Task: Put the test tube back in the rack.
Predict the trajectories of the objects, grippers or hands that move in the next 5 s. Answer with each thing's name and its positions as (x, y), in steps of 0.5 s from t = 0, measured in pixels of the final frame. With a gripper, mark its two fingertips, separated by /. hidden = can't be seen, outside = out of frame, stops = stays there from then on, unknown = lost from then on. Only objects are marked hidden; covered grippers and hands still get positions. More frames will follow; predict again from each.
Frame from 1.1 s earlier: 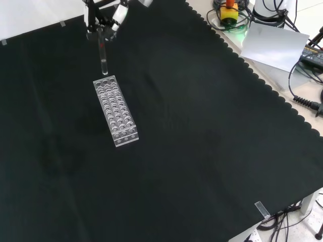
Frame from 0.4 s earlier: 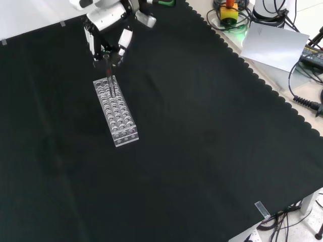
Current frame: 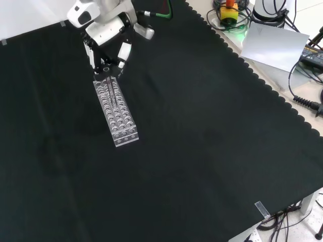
clear test tube: (111, 88) (108, 98) (106, 102) (104, 104) (106, 106) (109, 109) (110, 112) (109, 114) (110, 117) (112, 120) (112, 122)
robot gripper: (100, 78)/(115, 74) (97, 88)/(111, 84) (95, 93)/(109, 89) (94, 95)/(107, 91) (96, 99)/(109, 94) (99, 102)/(113, 97) (100, 105)/(114, 100) (99, 108)/(112, 103) (99, 111)/(112, 106) (102, 115)/(115, 109) (103, 117)/(116, 111)

